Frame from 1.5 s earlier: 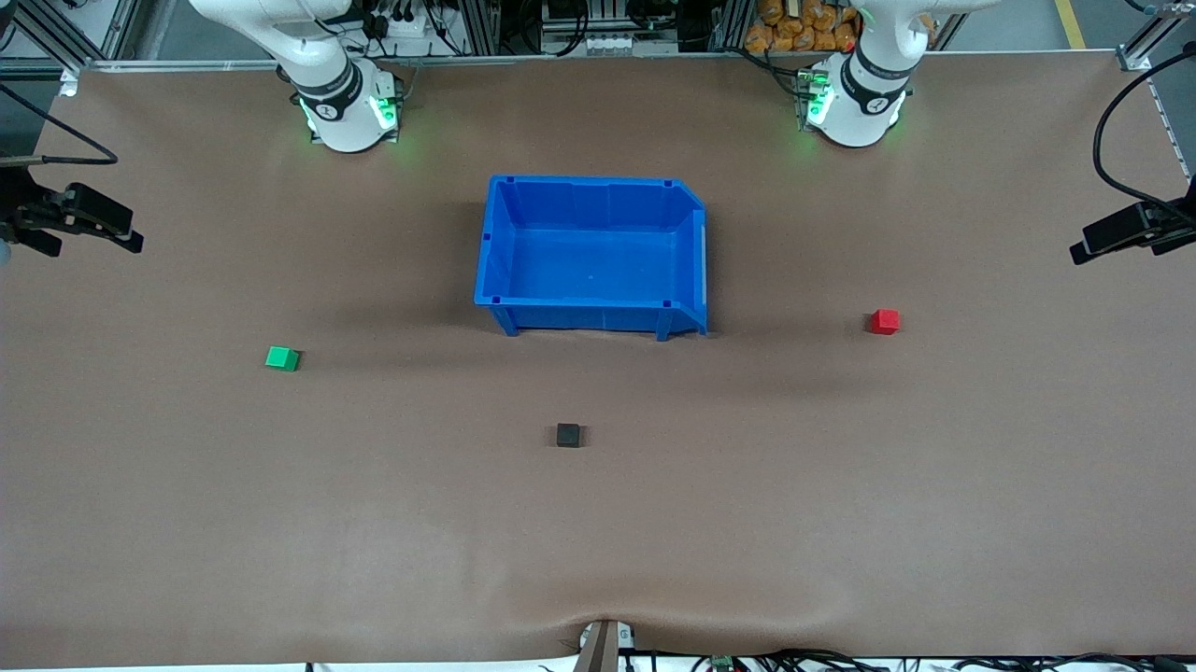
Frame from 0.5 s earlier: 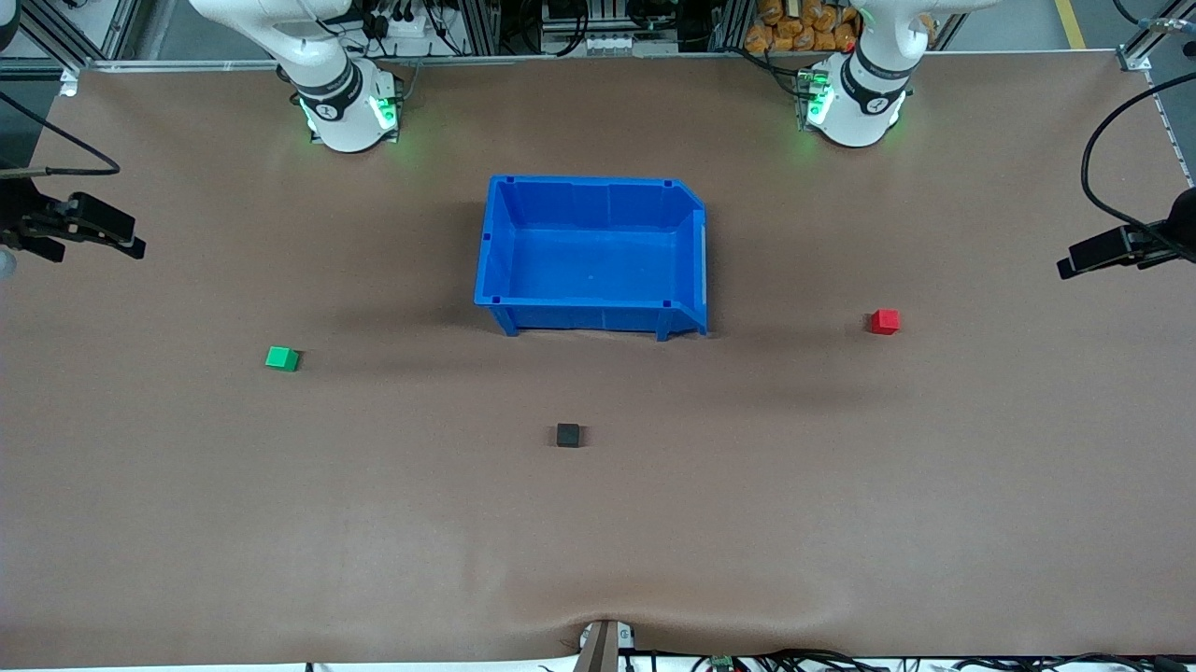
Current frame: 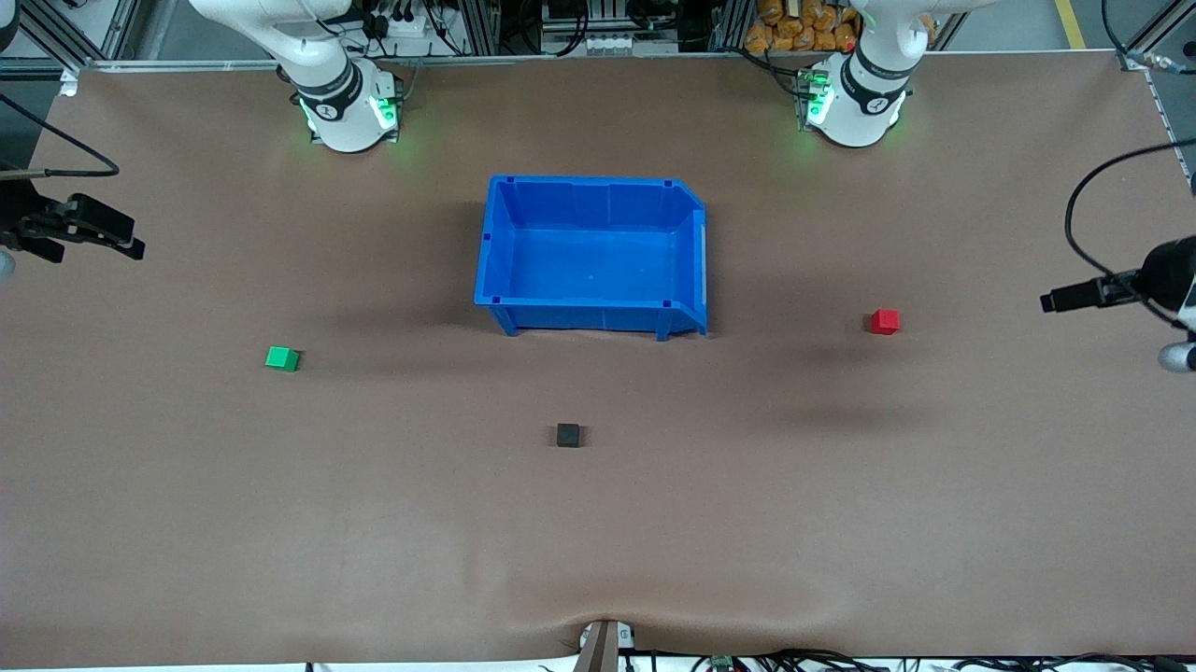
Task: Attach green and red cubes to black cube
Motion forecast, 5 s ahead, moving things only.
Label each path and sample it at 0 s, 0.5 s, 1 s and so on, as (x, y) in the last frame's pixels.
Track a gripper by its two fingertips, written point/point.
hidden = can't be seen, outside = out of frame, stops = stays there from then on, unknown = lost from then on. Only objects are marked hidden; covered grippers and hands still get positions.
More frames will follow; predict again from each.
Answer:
robot's left gripper: (1049, 307)/(1115, 295) (1021, 357)/(1081, 344) (951, 390)/(1006, 382) (897, 390)/(951, 394) (878, 366)/(928, 372) (869, 348)/(916, 352) (868, 336)/(908, 339) (874, 335)/(907, 337) (875, 332)/(904, 334) (878, 330)/(898, 331) (881, 345)/(902, 345)
robot's right gripper: (65, 256)/(140, 253) (65, 255)/(140, 252) (65, 255)/(140, 252) (65, 255)/(140, 251) (67, 255)/(141, 251) (68, 255)/(143, 251) (72, 257)/(146, 253) (128, 296)/(193, 293) (194, 340)/(251, 338) (229, 354)/(278, 356) (235, 360)/(282, 363)

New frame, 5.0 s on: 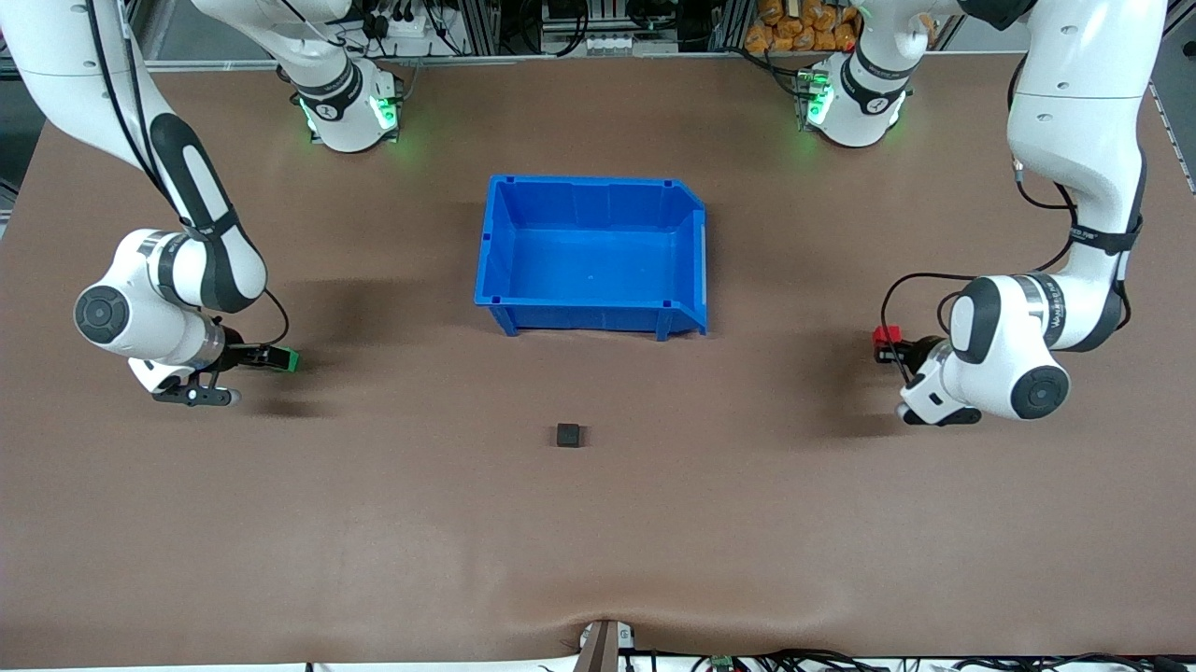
green cube: (284, 358) (284, 356) (284, 353) (280, 356) (262, 378) hidden hidden hidden (473, 437) (518, 437) hidden
red cube: (888, 338) (842, 374) (796, 409) (746, 440) (684, 454) (644, 455) (617, 447) (598, 442) stops
robot's left gripper: (882, 347)/(902, 347) (861, 395)/(880, 388) (814, 426)/(830, 411) (752, 455)/(759, 435) (687, 467)/(688, 445) (648, 468)/(646, 446) (612, 453)/(612, 432) (609, 452)/(608, 431) (600, 447)/(599, 427) (603, 458)/(600, 419) (630, 475)/(628, 425)
robot's right gripper: (236, 360)/(282, 363) (251, 359)/(296, 364) (260, 358)/(297, 361) (277, 345)/(296, 345) (256, 370)/(275, 361) (260, 411)/(273, 391) (359, 438)/(365, 417) (439, 449)/(441, 428) (468, 456)/(471, 435) (500, 457)/(505, 436) (518, 457)/(524, 437)

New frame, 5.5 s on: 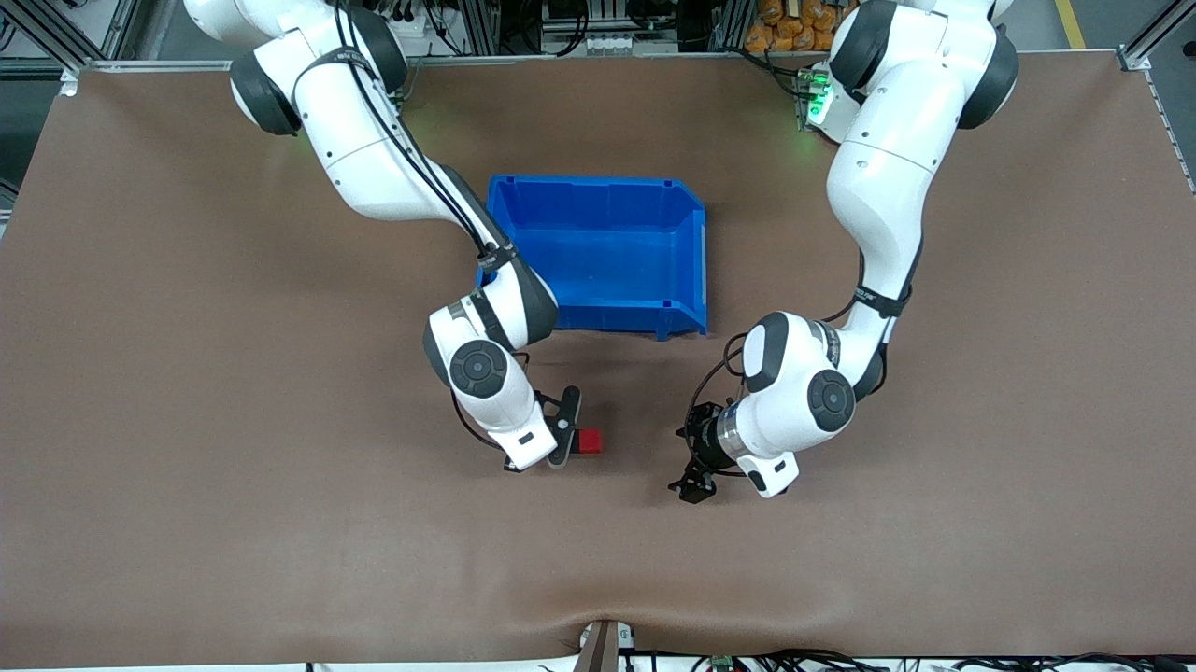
robot's left gripper: (674, 485)/(680, 434) (702, 483)/(721, 438) (758, 489)/(789, 448) (813, 501)/(857, 471) (886, 501)/(942, 485) (972, 458)/(1040, 451) (1020, 369)/(1096, 363) (1077, 265)/(1159, 259) (1097, 227)/(1183, 222) (1097, 253)/(1182, 248) (1094, 253)/(1178, 249)
robot's right gripper: (530, 455)/(535, 435) (538, 450)/(542, 430) (532, 462)/(542, 416) (493, 458)/(513, 411) (397, 445)/(436, 401) (241, 420)/(300, 387) (104, 358)/(173, 338) (62, 308)/(130, 304) (64, 278)/(130, 280) (62, 243)/(131, 242) (62, 235)/(131, 236)

